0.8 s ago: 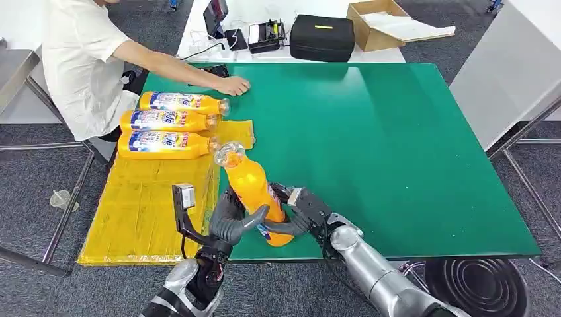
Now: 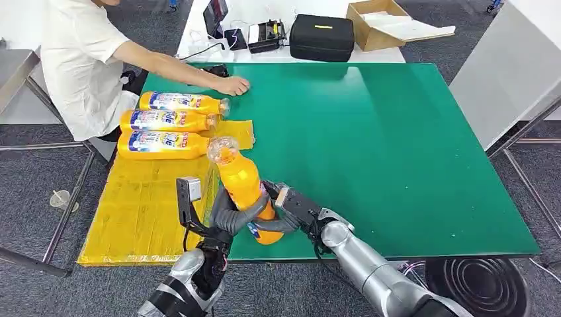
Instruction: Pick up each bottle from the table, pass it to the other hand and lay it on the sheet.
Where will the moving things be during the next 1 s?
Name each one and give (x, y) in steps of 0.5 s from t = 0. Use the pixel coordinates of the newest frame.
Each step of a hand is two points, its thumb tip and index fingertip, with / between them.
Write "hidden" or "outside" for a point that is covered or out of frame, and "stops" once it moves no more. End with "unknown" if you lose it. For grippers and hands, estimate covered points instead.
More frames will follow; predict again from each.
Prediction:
orange detergent bottle: (245, 192) (243, 192) (198, 185)
left robot hand: (266, 194)/(232, 182) (264, 196)/(230, 182) (222, 187)/(180, 181)
right robot hand: (254, 222)/(259, 183) (248, 229)/(258, 185) (266, 247)/(266, 196)

